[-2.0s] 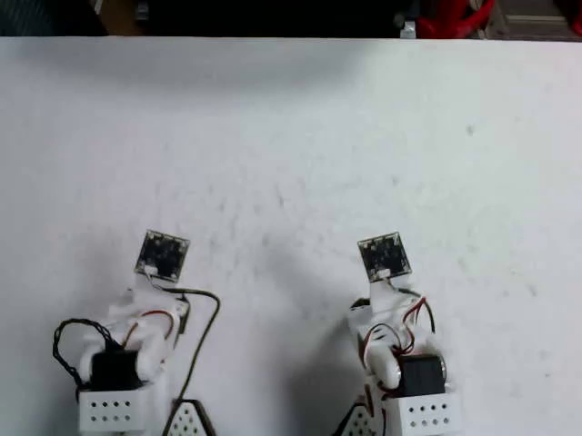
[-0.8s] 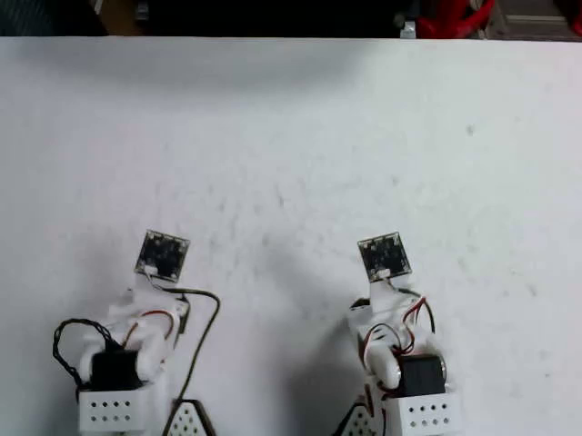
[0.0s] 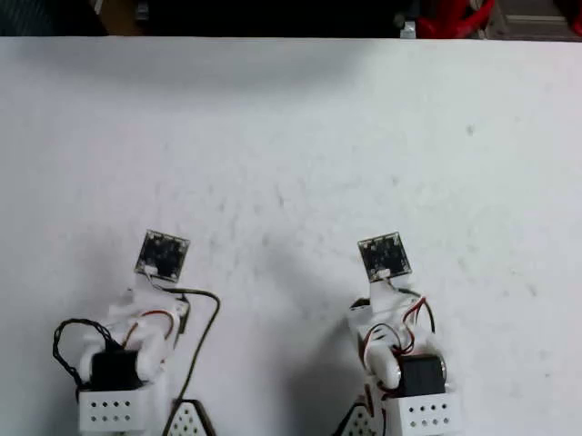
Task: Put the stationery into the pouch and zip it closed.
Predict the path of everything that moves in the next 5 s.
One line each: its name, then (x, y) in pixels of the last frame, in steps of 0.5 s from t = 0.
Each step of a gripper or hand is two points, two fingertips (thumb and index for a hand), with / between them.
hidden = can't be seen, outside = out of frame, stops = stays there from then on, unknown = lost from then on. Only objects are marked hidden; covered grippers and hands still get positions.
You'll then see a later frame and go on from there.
translucent zip pouch with mint trim: hidden hidden hidden hidden hidden hidden hidden hidden hidden (525, 291) (348, 169)
red and black marker: hidden hidden hidden (517, 282) (482, 265) stops
yellow pen: hidden hidden hidden (542, 278) (504, 267) stops
pastel pink and blue pen: hidden hidden hidden (541, 298) (496, 286) (496, 298) stops
green and white glue stick: hidden hidden hidden (522, 332) (498, 316) (515, 325) stops
small white eraser: hidden hidden hidden (507, 285) (442, 264) stops
human hand: outside outside outside (507, 293)/(536, 267) outside outside outside outside outside outside (447, 241)/(461, 208)

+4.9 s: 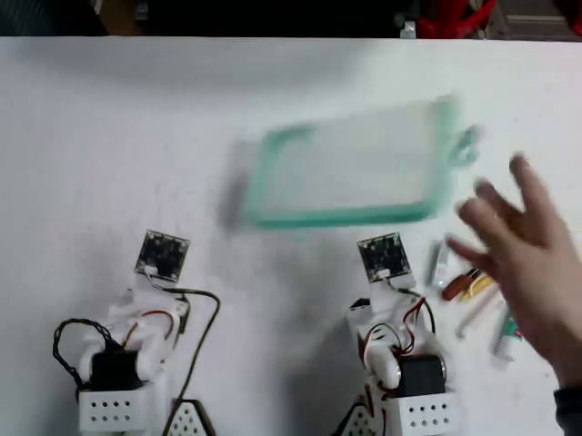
translucent zip pouch with mint trim: (351, 167) (336, 178) (322, 189) (313, 196) stops
left gripper: (164, 292)/(178, 297) (164, 292)/(178, 297) (164, 292)/(178, 297) (164, 292)/(178, 297) (163, 289)/(178, 294) (152, 267)/(171, 271) (126, 218)/(153, 220) (152, 209)/(180, 214) (159, 223)/(187, 229) (156, 232)/(184, 236) (156, 232)/(193, 238)
right gripper: (362, 299)/(375, 296) (362, 299)/(375, 296) (362, 299)/(375, 296) (362, 299)/(375, 296) (361, 292)/(374, 290) (375, 271)/(388, 270) (410, 229)/(422, 230) (407, 224)/(434, 217) (412, 196)/(445, 192) (403, 165)/(438, 171) (406, 167)/(438, 176)

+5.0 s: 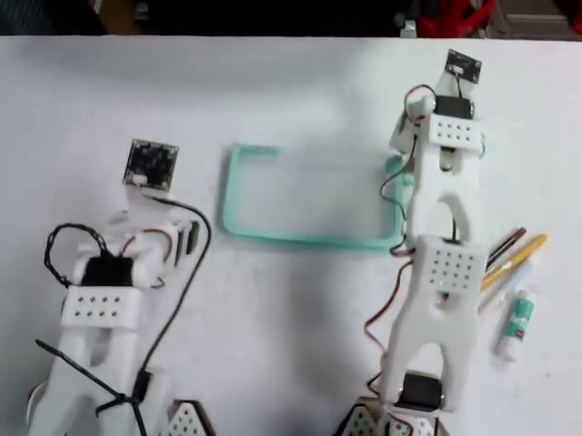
translucent zip pouch with mint trim: (313, 196) (311, 198) (321, 168) (334, 153) (310, 216) (282, 228) (283, 254) (278, 226) (266, 225) (260, 231) (270, 239)
left gripper: (156, 232)/(193, 238) (156, 232)/(193, 238) (156, 234)/(193, 240) (149, 223)/(191, 230) (132, 194)/(192, 209) (161, 198)/(225, 223) (165, 207)/(238, 243) (177, 203)/(252, 244) (203, 191)/(271, 236) (224, 202)/(280, 254) (239, 211)/(285, 261)
right gripper: (406, 167)/(438, 176) (407, 173)/(420, 176) (402, 84)/(415, 83) (366, 31)/(385, 24) (290, 78)/(312, 64) (236, 129)/(256, 111) (236, 132)/(255, 115) (238, 117)/(258, 105) (209, 149)/(226, 135) (209, 172)/(227, 157) (222, 185)/(242, 165)

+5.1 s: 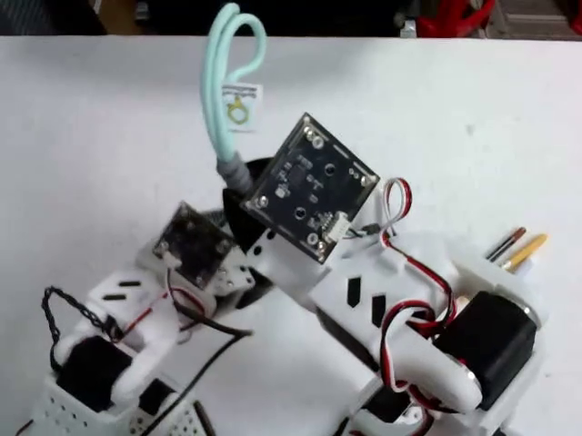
translucent zip pouch with mint trim: (273, 241) (256, 243) (256, 246) (255, 246) (246, 234) (236, 222) (229, 213) stops
red and black marker: (482, 265) (482, 265) (482, 265) (482, 265) (482, 265) (482, 265) (483, 262) (488, 244) (494, 227) (483, 209) (405, 192)
left gripper: (242, 213)/(286, 262) (238, 232)/(268, 265) (241, 239)/(264, 260) (241, 242)/(258, 253) (228, 230)/(250, 235) (214, 218)/(241, 218) (204, 209)/(234, 204) stops
right gripper: (225, 187)/(245, 166) (217, 197)/(236, 177) (259, 162)/(276, 151) (306, 139)/(324, 135) (372, 161)/(397, 163) (438, 184)/(471, 191) (493, 199)/(529, 210) (501, 189)/(530, 198) (510, 178)/(530, 186) (498, 164)/(512, 169) (403, 140)/(423, 135)

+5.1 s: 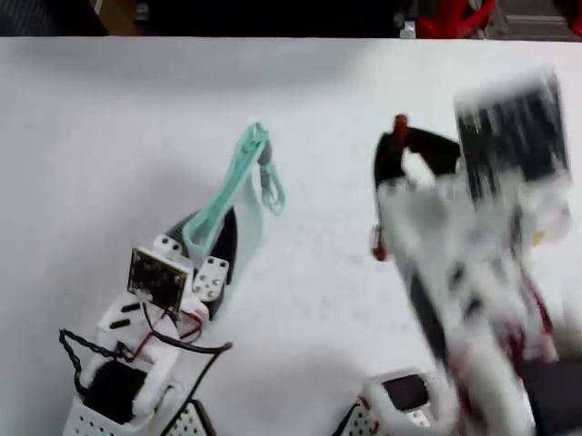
red and black marker: (389, 188) (275, 146) (217, 150) (210, 151) (210, 181) (211, 211) (211, 223) stops
yellow pen: (503, 266) (503, 266) (503, 266) (503, 266) (503, 266) (503, 266) (503, 266) (503, 266) (504, 256) (504, 242) (506, 193)
left gripper: (204, 210)/(233, 206) (203, 211)/(236, 210) (199, 219)/(250, 226) (196, 221)/(251, 227) (193, 221)/(248, 223) (190, 221)/(246, 220) stops
right gripper: (384, 135)/(406, 128) (267, 95)/(294, 84) (192, 91)/(215, 79) (188, 91)/(213, 76) (213, 125)/(252, 96) (237, 160)/(292, 116) (336, 193)/(387, 166) (485, 223)/(521, 237) (520, 216)/(545, 234) (527, 201)/(543, 212) (530, 148)/(543, 155)

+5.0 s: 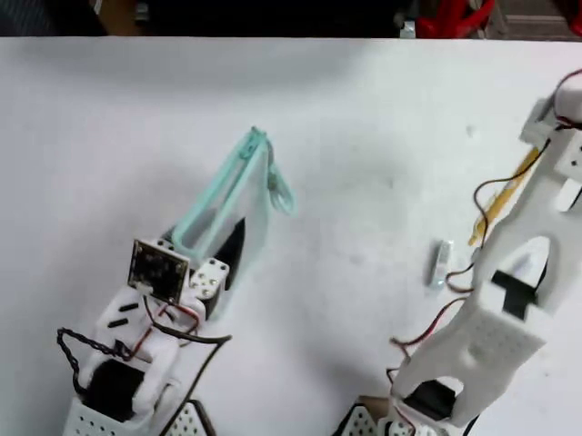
yellow pen: (506, 193) (388, 171) (262, 88) (247, 134) (233, 179) (221, 215) stops
pastel pink and blue pen: (496, 298) hidden (496, 298) hidden hidden hidden hidden (496, 298) (434, 238) (358, 163) (296, 103)
left gripper: (189, 222)/(245, 217) (189, 222)/(245, 217) (189, 223)/(254, 225) (189, 223)/(254, 225) (189, 223)/(254, 225) (189, 223)/(253, 225) stops
right gripper: (530, 148)/(543, 155) (387, 107)/(411, 102) (255, 38)/(285, 35) (307, 63)/(352, 59) (359, 88)/(419, 83) (410, 121)/(479, 116) (458, 183)/(507, 188) (507, 245)/(536, 261) (454, 196)/(483, 209) (376, 120)/(409, 126) (314, 58)/(350, 60)

